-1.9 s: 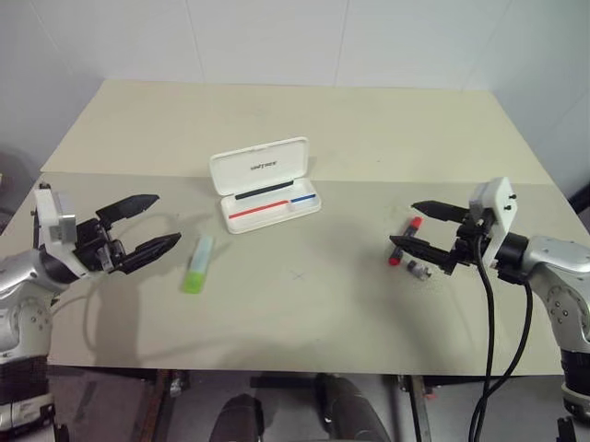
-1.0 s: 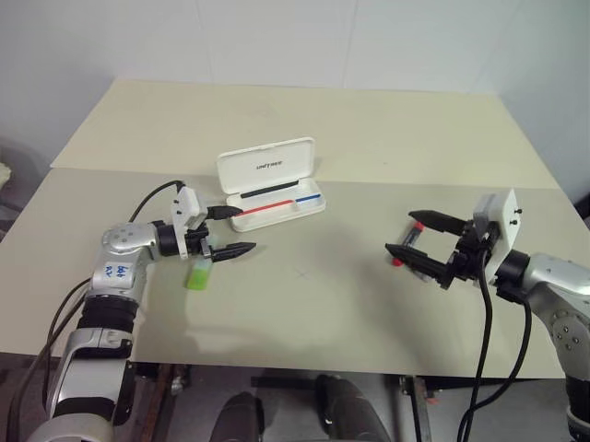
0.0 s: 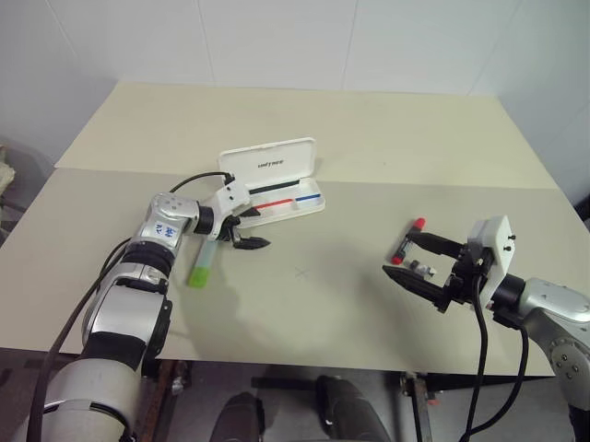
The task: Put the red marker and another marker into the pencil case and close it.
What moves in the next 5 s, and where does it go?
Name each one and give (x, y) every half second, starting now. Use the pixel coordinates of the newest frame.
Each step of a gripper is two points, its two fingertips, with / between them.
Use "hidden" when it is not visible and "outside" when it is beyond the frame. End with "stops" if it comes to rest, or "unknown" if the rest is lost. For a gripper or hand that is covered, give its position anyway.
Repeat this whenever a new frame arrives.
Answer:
white pencil case: (270, 186) (276, 186) (281, 186) (303, 220) (315, 240) (314, 247) (314, 247) (314, 247) (314, 247) (305, 248) (305, 248)
red and black marker: (407, 241) (407, 241) (407, 241) (407, 241) (407, 241) (407, 241) (407, 241) (407, 241) (407, 241) (400, 242) (386, 217)
pale highlighter with green cap: (204, 261) (204, 261) (204, 261) (204, 261) (204, 261) (204, 261) (204, 261) (201, 262) (201, 262) (195, 264) (192, 267)
left gripper: (261, 214)/(270, 243) (263, 220)/(269, 239) (265, 227)/(268, 234) (277, 259)/(280, 267) (289, 273)/(290, 288) (298, 260)/(295, 304) (292, 231)/(300, 282) (265, 193)/(283, 243) (235, 220)/(242, 273) (235, 215)/(242, 269) (235, 214)/(243, 268)
right gripper: (406, 235)/(383, 267) (406, 235)/(384, 269) (406, 235)/(385, 272) (425, 246)/(407, 289) (428, 242)/(409, 284) (426, 235)/(406, 276) (425, 229)/(403, 265) (418, 227)/(383, 244) (410, 223)/(387, 240) (402, 227)/(383, 244) (392, 211)/(380, 220)

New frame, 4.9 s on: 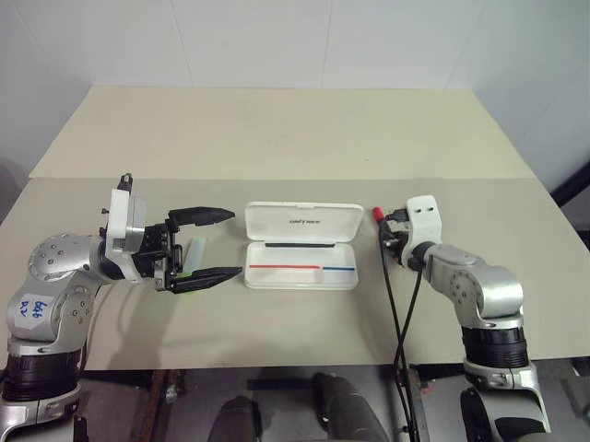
red and black marker: (387, 232) (383, 158) (334, 213) (293, 259) (291, 252) (294, 252) (296, 252) (298, 251) (302, 250) stops
left gripper: (235, 215)/(242, 269) (235, 211)/(243, 265) (217, 220)/(228, 273) (205, 229)/(217, 282) (205, 228)/(218, 282) (204, 224)/(224, 275) (204, 219)/(230, 267) (189, 213)/(225, 251) (176, 234)/(214, 251) (178, 248)/(214, 257) (184, 253)/(208, 259)
right gripper: (393, 223)/(381, 232) (389, 164)/(378, 169) (341, 211)/(335, 223) (301, 250)/(301, 266) (298, 245)/(297, 259) (305, 241)/(305, 269) (312, 237)/(313, 280) (324, 235)/(328, 292) (358, 242)/(367, 302) (373, 243)/(381, 302) (373, 240)/(379, 299)

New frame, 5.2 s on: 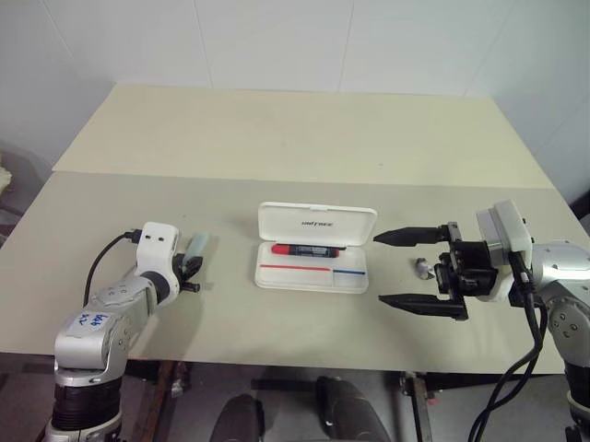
pale highlighter with green cap: (189, 258) (207, 211) (242, 211) (274, 241) (296, 260) (308, 266) (307, 272) (305, 281) stops
small gray eraser: (423, 268) (431, 273) stops
left gripper: (184, 254)/(202, 258) (205, 203)/(221, 216) (243, 200)/(254, 221) (275, 231)/(281, 252) (298, 249)/(301, 270) (309, 256)/(310, 276) (312, 254)/(310, 282) (312, 247)/(309, 289) (316, 250)/(312, 292) (334, 258)/(328, 311) (316, 223)/(330, 284)
right gripper: (373, 239)/(378, 297) (383, 238)/(385, 294) (395, 239)/(395, 295) (403, 247)/(400, 302) (404, 254)/(398, 306) (401, 255)/(394, 306) (401, 255)/(393, 305) (401, 255)/(393, 305) (400, 255)/(391, 305) (403, 257)/(391, 301) (428, 234)/(398, 259)

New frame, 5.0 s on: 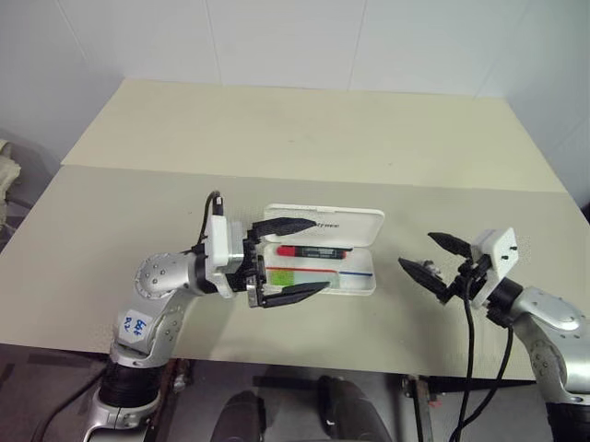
small gray eraser: (431, 273) (431, 273) (431, 273) (426, 269) (403, 263) (355, 268) (358, 274) (362, 277) (360, 284) stops
left gripper: (316, 223)/(330, 284) (283, 243)/(291, 305) (230, 229)/(232, 289) (212, 223)/(212, 285) (212, 223)/(209, 285) (222, 227)/(220, 289) (223, 232)/(223, 295) (224, 228)/(224, 291) (224, 225)/(226, 286) (222, 200)/(235, 249) (222, 184)/(231, 203)
right gripper: (428, 234)/(398, 259) (433, 250)/(403, 270) (431, 258)/(398, 271) (423, 261)/(403, 268) (399, 256)/(390, 263) (344, 261)/(343, 273) (346, 269)/(346, 280) (351, 271)/(349, 284) (349, 259)/(348, 300) (366, 236)/(360, 287) (387, 242)/(381, 295)

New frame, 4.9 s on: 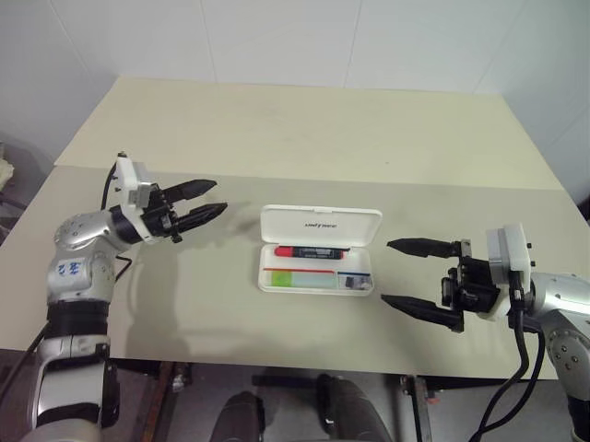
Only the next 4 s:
white pencil case: (322, 251) (322, 251) (321, 258) (319, 267) stops
left gripper: (218, 182)/(228, 204) (242, 192)/(245, 195) (264, 208)/(268, 212) (285, 237)/(289, 240) (289, 250)/(292, 254) (292, 264)/(295, 268) (296, 264)/(298, 267) (288, 251)/(291, 255) (277, 250)/(280, 255)
right gripper: (386, 243)/(381, 296) (389, 239)/(380, 290) (397, 243)/(385, 292) (411, 254)/(398, 299) (428, 261)/(416, 307) (445, 268)/(433, 314) (454, 260)/(440, 305) (447, 250)/(435, 294) (438, 242)/(429, 285)

